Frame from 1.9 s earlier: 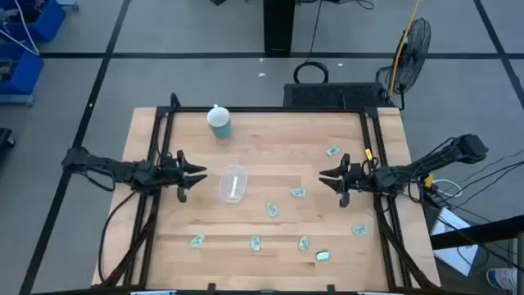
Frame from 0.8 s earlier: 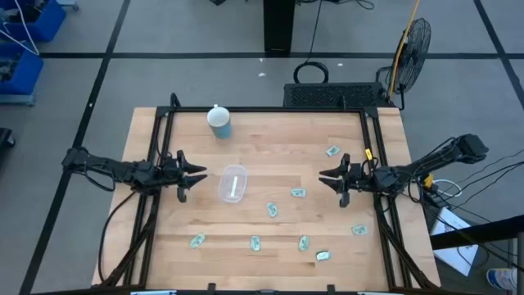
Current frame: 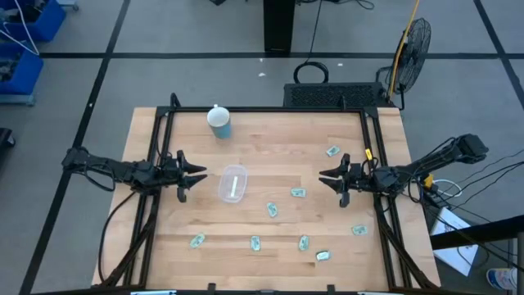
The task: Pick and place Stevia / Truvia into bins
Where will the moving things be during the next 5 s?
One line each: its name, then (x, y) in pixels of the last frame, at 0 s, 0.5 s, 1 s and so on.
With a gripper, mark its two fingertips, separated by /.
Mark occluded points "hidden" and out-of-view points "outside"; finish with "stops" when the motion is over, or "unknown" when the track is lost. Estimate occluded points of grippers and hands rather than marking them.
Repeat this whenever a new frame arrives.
green sweetener packet: (333, 151) (333, 151) (333, 151) (333, 151) hidden hidden (293, 150) (278, 158) (260, 168) (242, 178) (238, 180)
robot's left gripper: (206, 170)/(207, 176) (206, 169)/(207, 175) (205, 167)/(206, 174) (193, 144)/(196, 150) (188, 134)/(192, 139) (198, 141)/(201, 146) (199, 142)/(203, 147) (203, 145)/(206, 150) (211, 160)/(213, 165) (208, 192)/(207, 198) (199, 239)/(199, 245)
robot's right gripper: (320, 179)/(320, 174) (320, 179)/(320, 174) (319, 180)/(320, 175) (320, 159)/(325, 150) (331, 148)/(338, 143) (331, 149)/(335, 147) (300, 146)/(300, 146) (247, 168)/(247, 168) (239, 175)/(239, 174) (234, 175)/(235, 167) (232, 174)/(234, 166)

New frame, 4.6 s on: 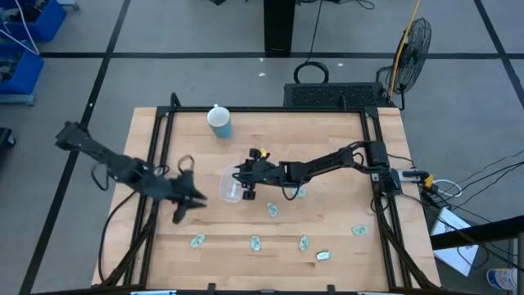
robot's left gripper: (207, 202)/(206, 208) (199, 242)/(199, 248) (201, 231)/(202, 237) (199, 230)/(200, 236) (198, 232)/(199, 236) (211, 219)/(211, 219) (228, 171)/(228, 171) (229, 174)/(230, 175) (235, 166)/(238, 173) (241, 158)/(243, 163) (242, 158)/(244, 164)
robot's right gripper: (233, 174)/(234, 166) (232, 174)/(234, 166) (231, 173)/(232, 165) (231, 173)/(232, 165) (231, 178)/(232, 169) (247, 179)/(249, 171) (271, 183)/(273, 175) (281, 186)/(284, 179) (293, 194)/(296, 185) (296, 194)/(298, 187) (286, 188)/(286, 188)

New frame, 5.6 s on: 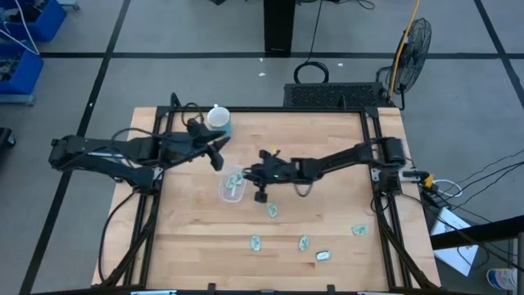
green sweetener packet: (244, 175) hidden (237, 186) (237, 186) (237, 187) (237, 187) (237, 187) (237, 187) hidden (237, 187) hidden
green sweetener packet: (272, 210) (272, 210) (272, 210) (272, 210) (271, 210) (269, 210) (268, 208) (255, 199) (233, 189) stops
robot's left gripper: (226, 132)/(229, 137) (223, 138)/(226, 143) (224, 140)/(227, 145) (223, 143)/(226, 148) (223, 141)/(227, 146) (223, 141)/(227, 146) (223, 141)/(226, 146) (222, 139)/(226, 144) (222, 138)/(225, 143) (222, 139)/(225, 145) (227, 157)/(229, 163)
robot's right gripper: (242, 175)/(242, 175) (234, 184)/(234, 183) (241, 184)/(241, 178) (270, 209)/(270, 202) (273, 207)/(273, 199) (267, 203)/(267, 197) (266, 208)/(266, 201) (248, 192)/(248, 191) (227, 185)/(227, 185) (231, 194)/(231, 187) (278, 220)/(277, 213)

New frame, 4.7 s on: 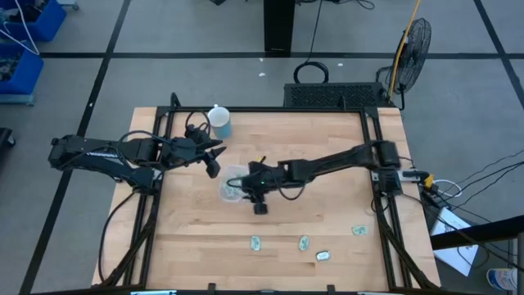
green sweetener packet: (359, 230) hidden hidden hidden hidden hidden hidden hidden hidden (234, 188) (234, 188)
robot's left gripper: (222, 142)/(226, 147) (232, 175)/(233, 181) (251, 164)/(252, 171) (251, 157)/(252, 164) (250, 152)/(252, 159) (238, 129)/(241, 135) (220, 124)/(224, 129) (217, 128)/(222, 133) (222, 135)/(226, 141) (238, 195)/(237, 201) (251, 232)/(248, 238)
robot's right gripper: (244, 198)/(244, 191) (297, 230)/(297, 223) (343, 231)/(345, 225) (359, 230)/(362, 224) (348, 226)/(348, 226) (281, 193)/(281, 193) (234, 182)/(234, 182) (233, 189)/(233, 186) (245, 203)/(244, 195) (288, 201)/(289, 194) (298, 200)/(299, 193)

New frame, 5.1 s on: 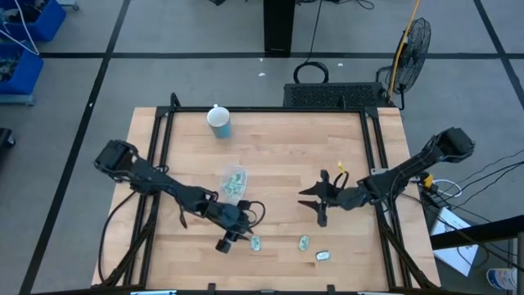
green sweetener packet: (255, 243) (256, 244) (257, 244) (255, 239) (251, 224) (247, 210) (244, 201) (242, 193) (237, 191) stops
robot's left gripper: (252, 233)/(249, 239) (251, 236)/(249, 242) (255, 232)/(253, 238) (256, 234)/(255, 240) (256, 235)/(255, 240) (252, 217)/(252, 217) (234, 181)/(234, 181) (234, 183)/(235, 188) (259, 170)/(259, 179) (262, 167)/(262, 176) (261, 162)/(262, 170)
robot's right gripper: (298, 200)/(299, 193) (294, 191)/(295, 183) (292, 187)/(292, 180) (292, 187)/(292, 180) (292, 187)/(292, 180) (292, 188)/(292, 180) (292, 188)/(293, 181) (294, 194)/(295, 187) (299, 226)/(299, 219) (306, 240)/(306, 233) (302, 245)/(302, 238)

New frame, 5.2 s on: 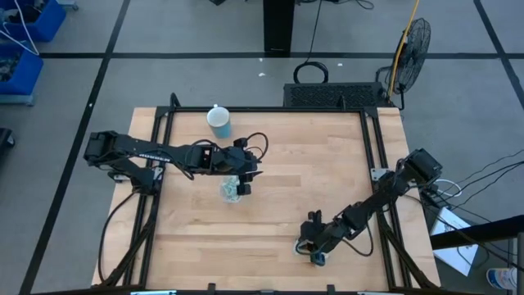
green sweetener packet: (298, 246) (278, 223) (257, 200) (237, 177) stops
robot's left gripper: (261, 162)/(261, 171) (251, 147)/(253, 156) (218, 120)/(224, 128) (209, 124)/(215, 131) (209, 127)/(215, 135) (214, 135)/(219, 143) (213, 127)/(219, 135) (213, 126)/(219, 134) (213, 126)/(219, 134) (215, 131)/(220, 139) (217, 132)/(222, 140)
robot's right gripper: (301, 246)/(301, 239) (290, 228)/(290, 227) (243, 175)/(243, 175) (235, 171)/(236, 168) (246, 182)/(246, 174) (305, 238)/(304, 229) (326, 253)/(324, 245) (324, 255)/(323, 251) (298, 237)/(298, 236) (312, 249)/(311, 246) (318, 248)/(317, 240)

